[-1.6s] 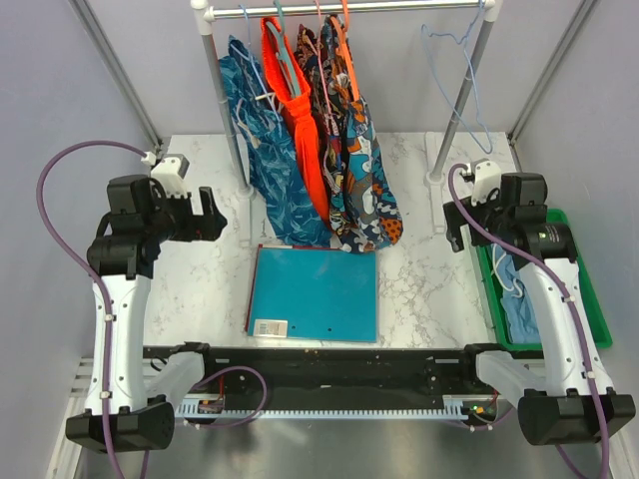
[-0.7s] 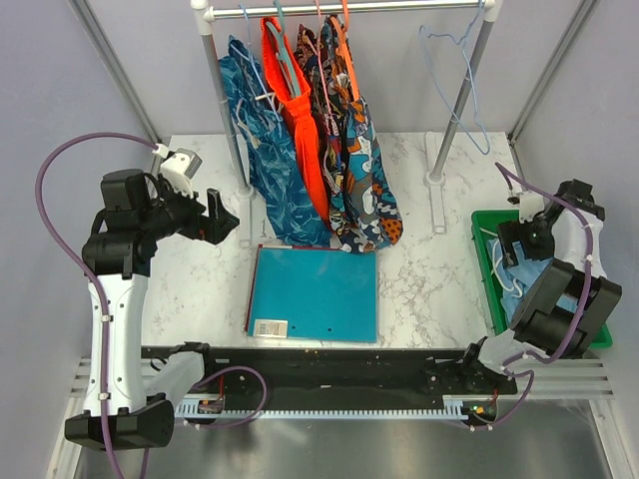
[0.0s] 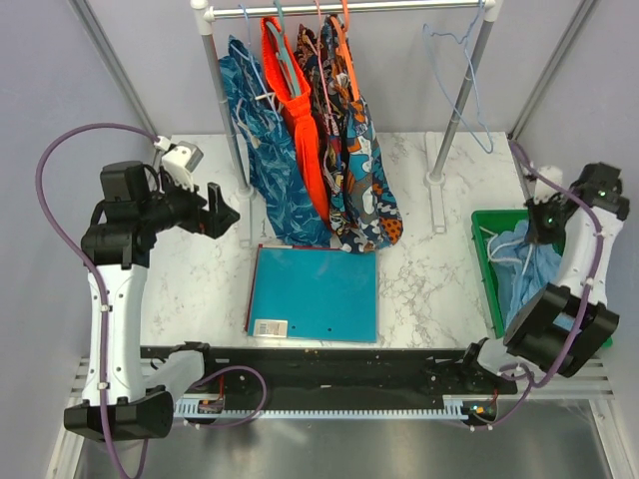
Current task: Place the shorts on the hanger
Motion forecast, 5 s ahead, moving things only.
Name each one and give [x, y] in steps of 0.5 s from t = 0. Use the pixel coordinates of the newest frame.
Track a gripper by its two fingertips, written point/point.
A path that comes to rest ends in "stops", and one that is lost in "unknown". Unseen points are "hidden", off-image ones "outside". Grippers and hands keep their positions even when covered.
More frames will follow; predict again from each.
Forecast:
light blue shorts: [532, 279] [485, 236] [438, 199] [385, 280] [380, 287] [382, 286] [386, 283] [385, 286] [383, 297] [385, 299] [380, 270]
robot's left gripper: [208, 201]/[238, 214] [215, 173]/[242, 197] [252, 180]/[269, 209] [283, 240]/[293, 271] [322, 288]/[317, 318] [327, 293]/[324, 301] [337, 263]/[337, 263] [361, 221]/[361, 221] [365, 247]/[365, 247] [360, 239]/[359, 247] [301, 237]/[311, 265]
robot's right gripper: [528, 239]/[528, 239] [526, 152]/[526, 152] [480, 117]/[480, 117] [399, 255]/[420, 245] [416, 273]/[435, 252] [413, 254]/[427, 233] [411, 247]/[423, 214] [387, 210]/[392, 165] [363, 259]/[357, 217] [354, 253]/[354, 253] [366, 190]/[366, 190]

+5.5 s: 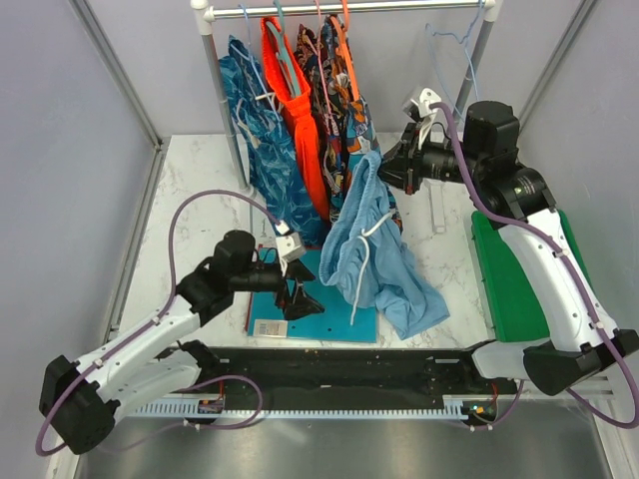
light blue shorts: [375, 255] [376, 243] [338, 180] [326, 238] [326, 254] [326, 269] stops
robot's left gripper: [316, 279]/[325, 308] [335, 258]/[339, 262] [277, 159]/[277, 159] [286, 196]/[286, 196] [278, 294]/[278, 294] [286, 283]/[292, 297] [287, 262]/[297, 284] [288, 262]/[300, 283] [285, 235]/[300, 268] [271, 182]/[292, 207] [272, 183]/[292, 209]
robot's right gripper: [366, 169]/[366, 169] [370, 160]/[370, 160] [420, 76]/[420, 76] [390, 177]/[390, 177] [388, 263]/[389, 262] [392, 287]/[400, 268] [403, 284]/[415, 251] [400, 285]/[414, 258] [409, 247]/[428, 210] [450, 79]/[498, 62] [453, 125]/[489, 115]

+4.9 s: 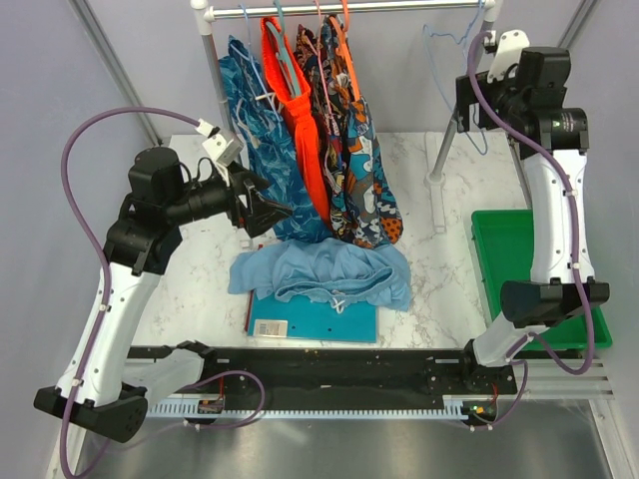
light blue wire hanger: [457, 78] [460, 73] [456, 58] [455, 115] [443, 199] [395, 245] [359, 275] [340, 275] [339, 264] [341, 247] [356, 249]
robot's left gripper: [272, 184]/[292, 209] [272, 189]/[292, 215] [271, 188]/[291, 214] [272, 199]/[292, 225] [268, 231]/[286, 259] [264, 251]/[280, 283] [266, 256]/[281, 289] [285, 268]/[286, 306] [298, 277]/[299, 280] stops
robot's right gripper: [457, 114]/[498, 104] [467, 128]/[471, 126] [470, 109]/[470, 109] [476, 171]/[476, 171] [493, 261]/[493, 261] [466, 291]/[466, 291] [432, 298]/[432, 298] [416, 280]/[416, 280] [412, 282]/[412, 282] [407, 265]/[407, 265] [389, 273]/[390, 233]

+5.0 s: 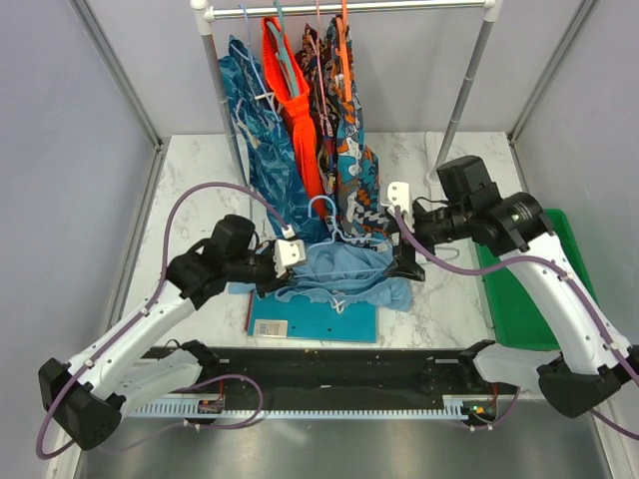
light blue wire hanger: [357, 249] [369, 263] [375, 265] [381, 256] [393, 267] [379, 269] [366, 268] [353, 264] [343, 265] stops
robot's left gripper: [297, 280]/[297, 281] [299, 283]/[299, 285] [304, 280]/[305, 281] [297, 265]/[303, 293] [274, 267]/[283, 285] [273, 277]/[281, 292] [282, 285]/[282, 285] [284, 285]/[284, 285] [291, 279]/[291, 279] [273, 261]/[282, 283] [267, 269]/[268, 295]
robot's right gripper: [383, 272]/[385, 233] [373, 272]/[373, 234] [346, 258]/[346, 251] [353, 257]/[353, 257] [372, 268]/[372, 268] [364, 273]/[364, 273] [360, 274]/[360, 274] [351, 269]/[351, 269] [336, 266]/[336, 266] [332, 276]/[332, 276] [330, 274]/[330, 274]

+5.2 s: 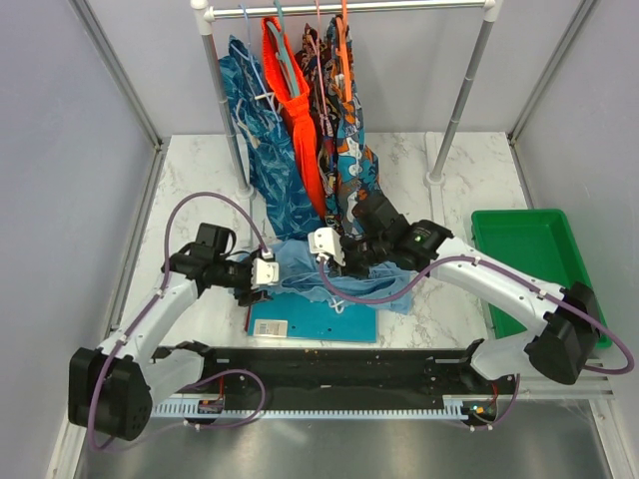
light blue shorts: [327, 274] [327, 274] [327, 275] [327, 275] [328, 274] [332, 270] [338, 267] [338, 266] [336, 268] [332, 270] [331, 270]
light blue wire hanger: [339, 265] [338, 258] [336, 253] [334, 248] [334, 243] [333, 245] [336, 259] stops
robot's left gripper: [274, 273]/[273, 298] [292, 288]/[292, 288] [289, 284]/[289, 285] [290, 281]/[290, 282] [289, 281]/[289, 281] [281, 280]/[281, 281] stops
robot's right gripper: [329, 273]/[329, 273] [325, 273]/[325, 273] [369, 239]/[386, 211] [386, 277]/[407, 260] [384, 285]/[397, 275] [420, 250]/[420, 250] [425, 236]/[425, 236] [430, 229]/[430, 229] [410, 237]/[426, 212] [392, 254]/[397, 222] [351, 268]/[351, 252]

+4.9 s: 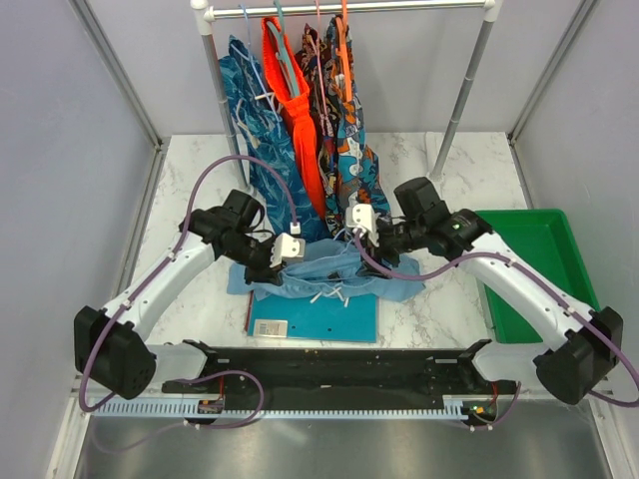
light blue shorts: [332, 270] [330, 268] [333, 254] [346, 259] [354, 275] [350, 278] [349, 276] [367, 283] [399, 289] [432, 271] [469, 264]
light blue wire hanger: [337, 259] [340, 254] [354, 226] [373, 232] [381, 252] [369, 254] [368, 254] [395, 251] [446, 249] [486, 238] [523, 233]
robot's left gripper: [282, 282]/[282, 282] [285, 265]/[285, 282] [288, 186]/[295, 223] [340, 208]/[340, 245] [376, 242]/[376, 242] [351, 235]/[351, 235] [348, 241]/[348, 241] [380, 241]/[380, 241] [411, 168]/[420, 210] [359, 149]/[381, 175] [401, 216]/[406, 247]
robot's right gripper: [357, 273]/[356, 248] [347, 249]/[347, 249] [363, 214]/[363, 214] [387, 233]/[387, 233] [397, 251]/[397, 251] [408, 270]/[410, 262] [406, 277]/[416, 248] [422, 272]/[422, 272] [466, 275]/[466, 275] [500, 253]/[500, 253] [538, 263]/[538, 263]

